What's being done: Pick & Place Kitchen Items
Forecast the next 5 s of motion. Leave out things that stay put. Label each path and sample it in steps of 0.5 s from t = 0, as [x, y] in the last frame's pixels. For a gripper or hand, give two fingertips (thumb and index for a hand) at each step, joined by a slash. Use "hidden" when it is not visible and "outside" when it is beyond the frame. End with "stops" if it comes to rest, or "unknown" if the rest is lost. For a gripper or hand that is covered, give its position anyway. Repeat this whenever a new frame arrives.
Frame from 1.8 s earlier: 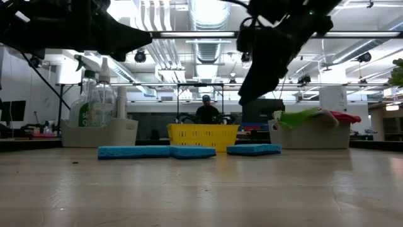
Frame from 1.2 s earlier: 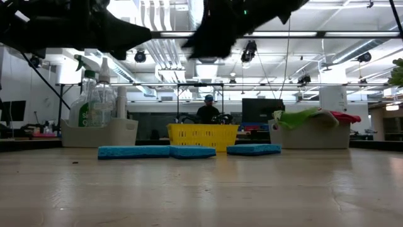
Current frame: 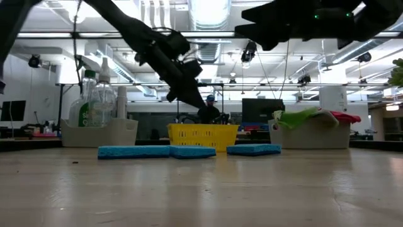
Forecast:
hand on the left: outside outside [13, 103]/[3, 111] outside outside outside [22, 58]/[9, 67] outside outside outside outside
robot's left gripper: [202, 106]/[205, 105] [203, 123]/[210, 119] [199, 131]/[207, 128] [195, 140]/[200, 138] [195, 140]/[195, 139] [196, 133]/[197, 133] [200, 132]/[200, 133] [199, 131]/[197, 136] [190, 141]/[188, 144] [187, 139]/[187, 139] [211, 95]/[211, 95]
robot's right gripper: [239, 16]/[234, 30] [243, 27]/[236, 39] [240, 27]/[234, 38] [240, 26]/[234, 37] [240, 26]/[234, 37] [240, 26]/[234, 37] [240, 27]/[234, 38] [240, 27]/[234, 38] [240, 27]/[234, 38] [238, 35]/[234, 44] [237, 33]/[235, 43]

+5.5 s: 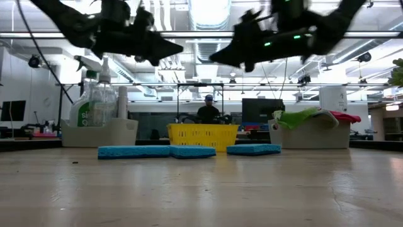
robot's left gripper: [184, 49]/[184, 49] [172, 53]/[172, 53] [170, 60]/[170, 60] [170, 59]/[170, 59] [169, 57]/[169, 57] [169, 56]/[169, 56] [169, 55]/[169, 55] [169, 56]/[169, 56] [169, 56]/[169, 56] [167, 64]/[167, 64] [169, 60]/[169, 60]
robot's right gripper: [210, 58]/[211, 58] [201, 113]/[201, 113] [204, 134]/[204, 134] [207, 135]/[207, 135] [223, 140]/[223, 140] [221, 143]/[221, 143] [213, 128]/[213, 128] [219, 136]/[219, 136] [212, 133]/[212, 133] [176, 54]/[176, 54] outside

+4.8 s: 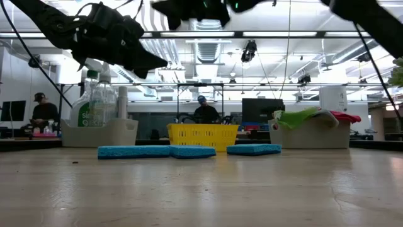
hand on the left: outside outside outside outside [11, 61]/[1, 49] [30, 106]/[6, 87] [37, 178]/[15, 143] [10, 127]/[1, 114] [32, 22]/[5, 8] [87, 101]/[4, 49] [79, 160]/[8, 112]
robot's left gripper: [167, 64]/[167, 64] [170, 75]/[170, 74] [191, 104]/[192, 100] [195, 116]/[193, 120] [189, 129]/[185, 134] [192, 130]/[188, 134] [196, 147]/[192, 149] [190, 145]/[190, 145] [197, 122]/[197, 122] [200, 132]/[195, 137] [199, 144]/[193, 148]
robot's right gripper: [156, 4]/[156, 4] outside outside [266, 15]/[259, 25] [266, 32]/[257, 43] [263, 37]/[254, 47] [263, 36]/[254, 47] [263, 36]/[254, 47] [263, 41]/[253, 51] stops

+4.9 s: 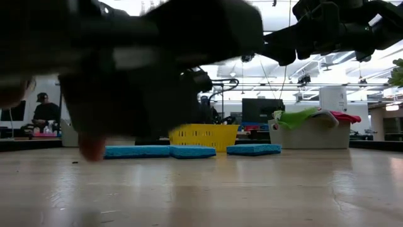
blue sponge: hidden hidden hidden hidden [193, 110] [195, 101] [198, 112] [199, 120] [198, 124] [198, 128] [198, 129]
hand on the left: [93, 158]/[9, 104] [22, 165]/[3, 145] [24, 54]/[4, 37] [3, 16]/[0, 5] outside outside outside outside outside outside outside
robot's left gripper: [200, 142]/[193, 147] [193, 148]/[193, 148] [193, 132]/[193, 132] [192, 128]/[192, 128] [190, 102]/[190, 102] [196, 86]/[196, 86] [195, 107]/[195, 107] [193, 113]/[192, 113] [198, 108]/[187, 116] [206, 98]/[197, 108] [211, 85]/[210, 92]

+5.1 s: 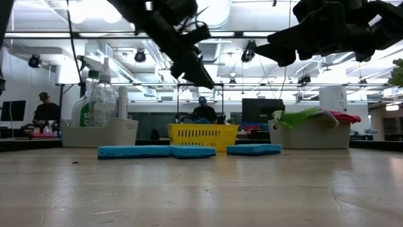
blue sponge: [198, 129] [198, 129] [198, 129] [198, 129] [198, 129] [198, 129] [198, 129] [198, 133] [198, 137] stops
blue sponge: [134, 152] [134, 152] [134, 152] [135, 152] [123, 151] [151, 108] [183, 113] [196, 124] [196, 130] stops
robot's left gripper: [213, 82]/[213, 88] [177, 87]/[175, 81] [142, 122]/[136, 117] [131, 150]/[127, 150] [122, 152]/[122, 152] [141, 105]/[141, 105] [182, 103]/[182, 103] [190, 121]/[190, 121] [189, 117]/[190, 120] [192, 97]/[193, 95] [183, 107]/[162, 114]
robot's right gripper: [266, 40]/[254, 51] [264, 46]/[252, 56] [261, 53]/[250, 64] stops

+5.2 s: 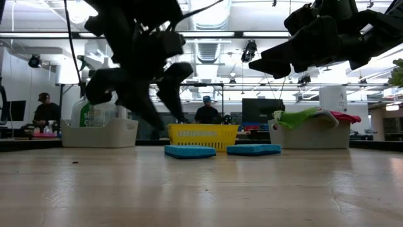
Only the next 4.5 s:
blue sponge: [191, 152] [191, 152] [188, 151] [192, 129] [191, 89] [192, 103] [192, 116] [192, 127] stops
yellow plastic basket: [203, 137] [203, 137] [197, 138] stops
robot's left gripper: [183, 118]/[163, 127] [179, 143]/[166, 151] [175, 149]/[173, 151] [181, 125]/[181, 125] [187, 84]/[187, 84] [193, 103]/[193, 103] [193, 122]/[193, 122] [189, 118]/[187, 123] [212, 91]/[210, 91] [188, 46]/[186, 39]
robot's right gripper: [260, 56]/[249, 66] [260, 56]/[249, 66] [260, 56]/[249, 66] [260, 57]/[249, 67] [261, 58]/[249, 68] [261, 58]/[249, 67] [260, 57]/[249, 67] [260, 57]/[249, 67] [266, 77]/[254, 86] [263, 119]/[251, 123]

